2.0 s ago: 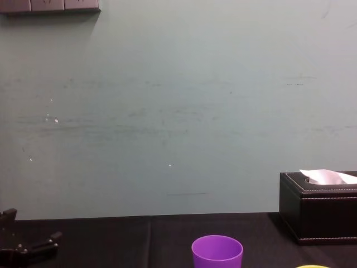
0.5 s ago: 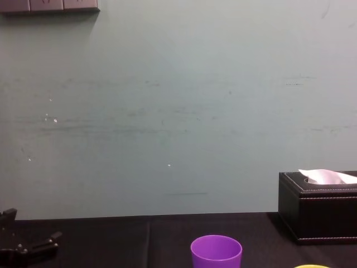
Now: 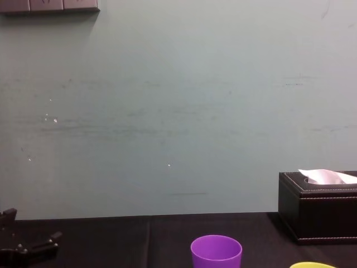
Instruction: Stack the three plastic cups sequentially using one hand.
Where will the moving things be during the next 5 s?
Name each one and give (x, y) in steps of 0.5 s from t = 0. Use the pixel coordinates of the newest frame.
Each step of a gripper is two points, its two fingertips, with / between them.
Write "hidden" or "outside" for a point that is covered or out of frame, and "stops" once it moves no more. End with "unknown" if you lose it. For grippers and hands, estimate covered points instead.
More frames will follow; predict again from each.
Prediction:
yellow-green plastic cup: (312, 266) (312, 266) (315, 248) (301, 221) (263, 202) (236, 203) (223, 212) (218, 220) (218, 225) (217, 245) (216, 261)
right gripper: outside outside outside (280, 220)/(310, 204) (243, 200)/(271, 185) (217, 202)/(244, 187) (205, 211)/(231, 195) (199, 219)/(225, 202) (200, 224)/(226, 207) (199, 229)/(228, 206) (201, 229)/(233, 199)

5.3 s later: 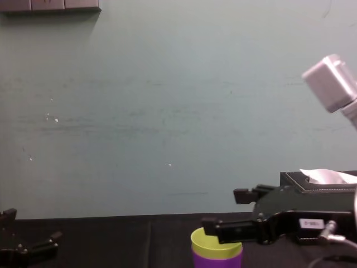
blue plastic cup: hidden hidden hidden hidden hidden hidden hidden hidden hidden (234, 265) (246, 226)
right gripper: (204, 226)/(236, 196) (232, 239)/(263, 219) (256, 265)/(287, 262) outside outside outside outside outside outside (218, 267)/(249, 267) (231, 228)/(260, 212)

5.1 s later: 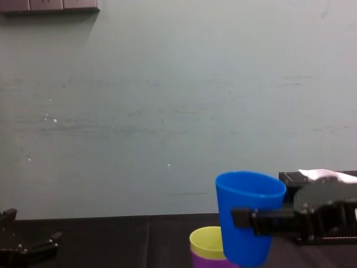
blue plastic cup: (249, 216) (237, 197) (220, 203) (218, 208) (216, 214) (216, 237) (215, 253) stops
right gripper: (234, 218)/(262, 198) (221, 197)/(247, 181) (205, 203)/(230, 187) (204, 209)/(228, 192) (202, 214)/(226, 197) (200, 215)/(229, 192) (199, 216)/(230, 188) (202, 212)/(234, 185) (216, 204)/(248, 179) (259, 194)/(292, 174) (283, 208)/(316, 188)

